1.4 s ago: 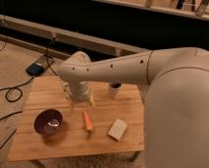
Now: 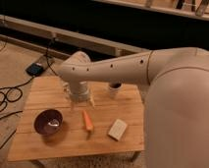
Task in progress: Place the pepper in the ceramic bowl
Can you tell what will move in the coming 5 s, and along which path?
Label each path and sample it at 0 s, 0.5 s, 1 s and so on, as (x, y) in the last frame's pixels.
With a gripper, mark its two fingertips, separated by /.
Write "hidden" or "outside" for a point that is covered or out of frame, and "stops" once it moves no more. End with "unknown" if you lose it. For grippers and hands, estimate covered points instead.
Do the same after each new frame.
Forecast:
orange pepper: (88, 122) (88, 122) (88, 122) (88, 122) (88, 122) (88, 122) (88, 122) (88, 122) (87, 122) (83, 112) (69, 109)
robot's right gripper: (74, 111)/(94, 109) (74, 111)/(94, 109) (74, 112)/(94, 110) (74, 118)/(94, 114) (75, 124)/(94, 117) (77, 124)/(94, 118) (78, 126)/(95, 121) (80, 128)/(96, 123) (86, 126)/(90, 125) (82, 115)/(83, 115) (69, 113)/(70, 112)

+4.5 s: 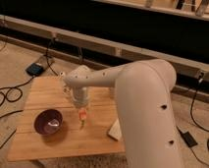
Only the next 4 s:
orange pepper: (83, 112) (69, 109) (53, 113) (47, 115) (48, 116) (49, 116) (50, 118) stops
robot's right gripper: (82, 115)/(83, 115) (69, 113)/(70, 112) (53, 117)/(54, 116) (47, 119)/(48, 118) (45, 123)/(53, 118) (40, 126)/(59, 113) (40, 127)/(60, 112) (42, 124)/(62, 110) (47, 119)/(67, 106)

